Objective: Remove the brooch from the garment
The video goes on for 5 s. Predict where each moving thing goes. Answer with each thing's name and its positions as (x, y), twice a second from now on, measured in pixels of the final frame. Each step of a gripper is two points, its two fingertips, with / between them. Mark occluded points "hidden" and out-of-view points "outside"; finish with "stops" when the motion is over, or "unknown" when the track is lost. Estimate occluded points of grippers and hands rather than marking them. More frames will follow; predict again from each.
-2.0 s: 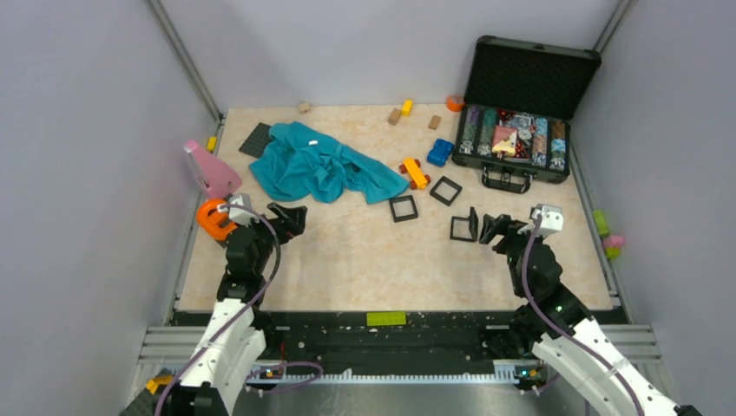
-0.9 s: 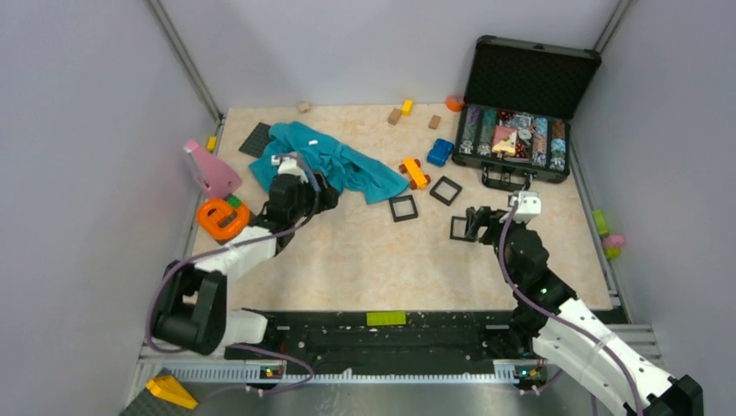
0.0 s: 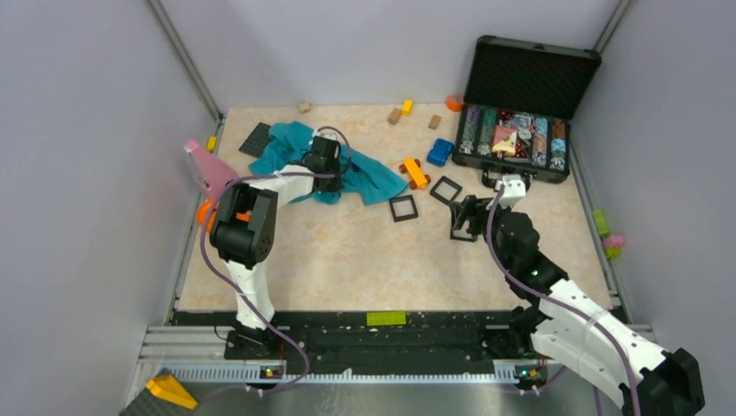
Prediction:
teal garment: (322, 168) (320, 178) (313, 193) (312, 202) (312, 208) (312, 214) (315, 210) (315, 211) (314, 212) (312, 214) (314, 225)
round brooch: hidden hidden (355, 187) (351, 198) (350, 200) (350, 201) (357, 187) (360, 192) (361, 196) (362, 201) (370, 222)
robot's left gripper: (336, 189)/(336, 189) (328, 238)/(328, 238) (288, 234)/(288, 234) (263, 240)/(289, 229) (306, 231)/(328, 226) (309, 248)/(332, 242) (310, 246)/(332, 240) (310, 236)/(332, 231) (299, 226)/(322, 221) (314, 224)/(333, 221) (349, 227)/(366, 232)
robot's right gripper: (451, 202)/(478, 200) (403, 195)/(422, 189) (376, 192)/(396, 186) (360, 200)/(374, 192) (342, 199)/(354, 190) (342, 188)/(342, 188) (371, 169)/(375, 168) (364, 182)/(376, 178) (368, 227)/(380, 219) (383, 235)/(383, 235) (391, 258)/(391, 258)

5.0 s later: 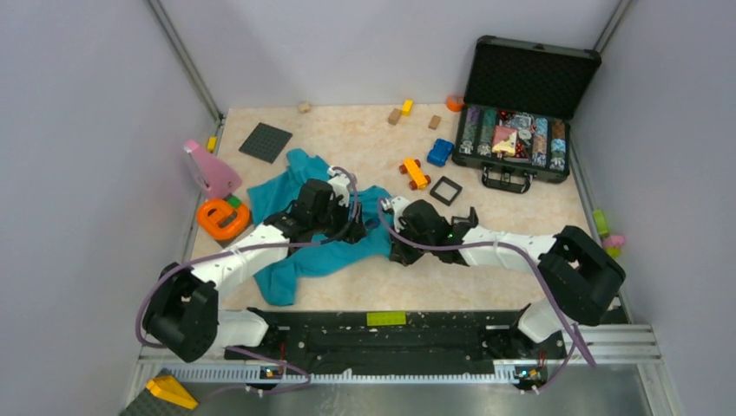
robot's left gripper: (348, 227)/(366, 233) (367, 232)/(382, 240) (373, 224)/(386, 231) (371, 230)/(382, 236) (374, 229)/(374, 229) (370, 220)/(388, 228) (368, 225)/(387, 232) (375, 226)/(377, 227) (369, 224)/(369, 224) (358, 225)/(358, 225) (342, 230)/(369, 236)
robot's right gripper: (390, 257)/(390, 257) (397, 265)/(401, 263) (402, 253)/(410, 248) (410, 249)/(419, 245) (410, 252)/(419, 247) (408, 236)/(422, 232) (419, 236)/(434, 233) (418, 239)/(432, 235) (413, 244)/(428, 240) (384, 234)/(403, 224) (383, 233)/(399, 231)

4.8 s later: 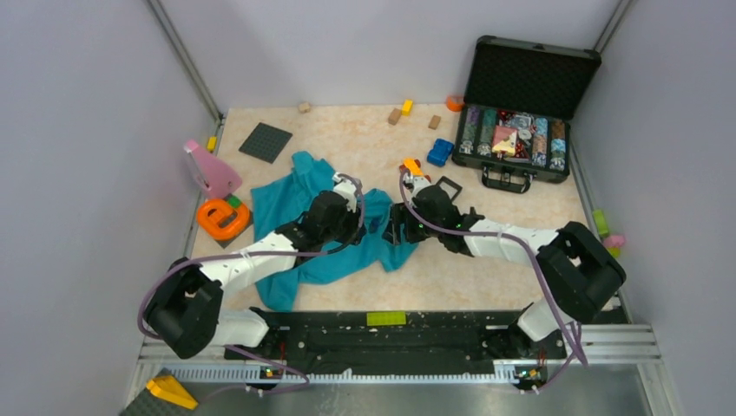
round brooch: (374, 224) (375, 225) (369, 226) (364, 231) (361, 235) (360, 237) (360, 237) (358, 238) (356, 240) (350, 232) hidden
robot's left gripper: (355, 227)/(366, 230) (329, 228)/(356, 225) (340, 232)/(363, 227) (345, 240)/(362, 235) (351, 243)/(365, 238) (350, 234)/(362, 229) (351, 229)/(362, 225) (356, 232)/(364, 229) (356, 234)/(356, 234) (351, 225)/(351, 225) (341, 212)/(341, 212)
robot's right gripper: (383, 235)/(402, 230) (380, 236)/(388, 235) (371, 236)/(371, 236) (364, 241)/(364, 240) (365, 244)/(365, 243) (364, 246)/(364, 246) (363, 246)/(364, 246) (363, 247)/(363, 247) (363, 247)/(363, 247) (360, 253)/(366, 247) (360, 221)/(370, 209)

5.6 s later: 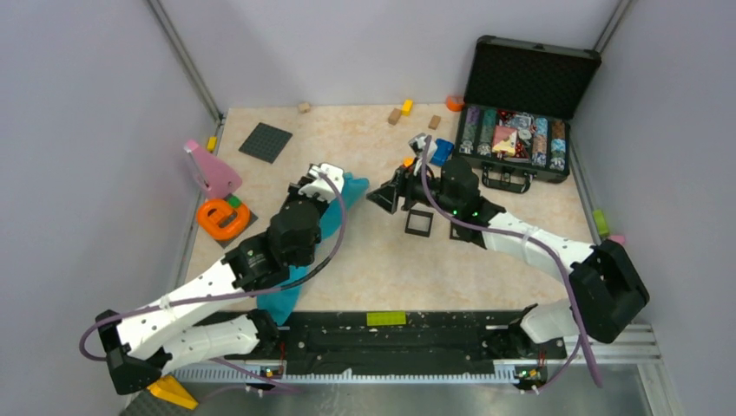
teal garment: (308, 239) (311, 234) (319, 245) (326, 252) (334, 251) (337, 251) (337, 255) stops
round brooch: hidden (311, 179) (320, 187) (334, 192) (339, 192) hidden hidden (355, 233) (354, 230) (356, 225) (358, 218)
robot's left gripper: (302, 182)/(302, 182) (309, 180)/(309, 180) (319, 191)/(319, 191) (334, 196)/(334, 196) (337, 196)/(337, 196) (339, 209)/(339, 209) (345, 216)/(345, 216) (360, 223)/(360, 223) (358, 222)/(358, 222) (346, 211)/(363, 214) (331, 219)/(350, 236)
robot's right gripper: (367, 195)/(380, 187) (347, 193)/(358, 175) (336, 216)/(336, 213) (343, 238)/(343, 237) (363, 219)/(364, 217) (357, 200)/(372, 186) (373, 221)/(385, 202) (359, 238)/(368, 219) (361, 230)/(365, 223) (361, 225)/(361, 224) (364, 219)/(364, 218)

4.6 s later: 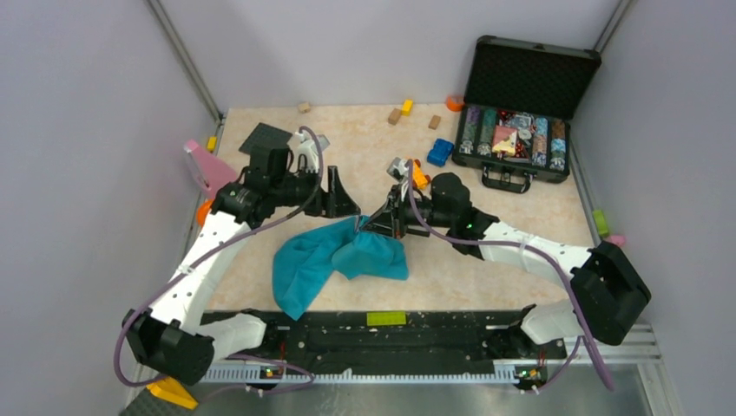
robot's left gripper: (341, 208)/(359, 210) (331, 221)/(349, 246) (343, 213)/(354, 232) (351, 214)/(354, 220) (354, 211)/(354, 211) (361, 227)/(361, 227) (363, 233)/(363, 233) stops
robot's right gripper: (361, 226)/(362, 225) (363, 219)/(363, 218) (359, 216)/(359, 216) (358, 216)/(358, 216) (357, 223)/(364, 219) (368, 231)/(375, 217) (368, 231)/(371, 221) (369, 233)/(371, 227) (369, 233)/(370, 231) stops

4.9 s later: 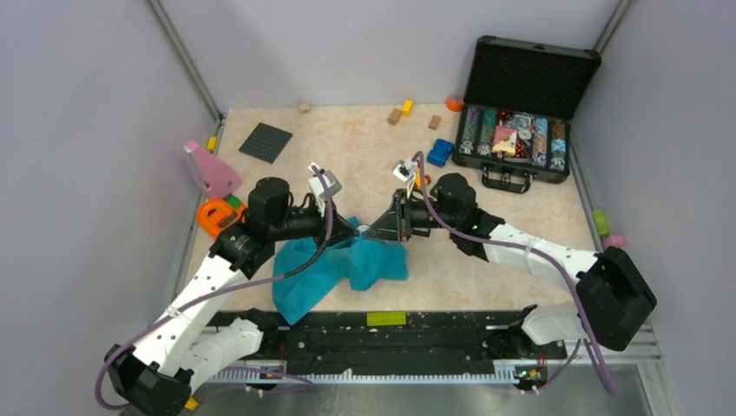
teal garment: (336, 263) (336, 263) (336, 265) (336, 265) (336, 265) (336, 264) (333, 233) (329, 191) (322, 123) (335, 158) (338, 159)
round brooch: (362, 229) (361, 229) (364, 233) (365, 234) (360, 229) (353, 222) (321, 209) (285, 191) (273, 182) (319, 196) (359, 218)
robot's left gripper: (359, 232)/(359, 232) (359, 232)/(359, 232) (360, 234)/(360, 234) (361, 236)/(361, 236) (357, 230)/(357, 230) (350, 226)/(350, 226) (310, 207)/(310, 207) (276, 187)/(276, 187) (272, 188)/(272, 188) (313, 198)/(313, 198) (355, 218)/(355, 218)
robot's right gripper: (364, 233)/(365, 231) (362, 235)/(363, 233) (365, 237)/(367, 235) (368, 245)/(374, 232) (371, 245)/(371, 245) (367, 240)/(367, 240) (374, 241)/(374, 241) (338, 194)/(338, 194) (304, 52)/(326, 36) (355, 178)/(370, 169) (384, 236)/(390, 216)

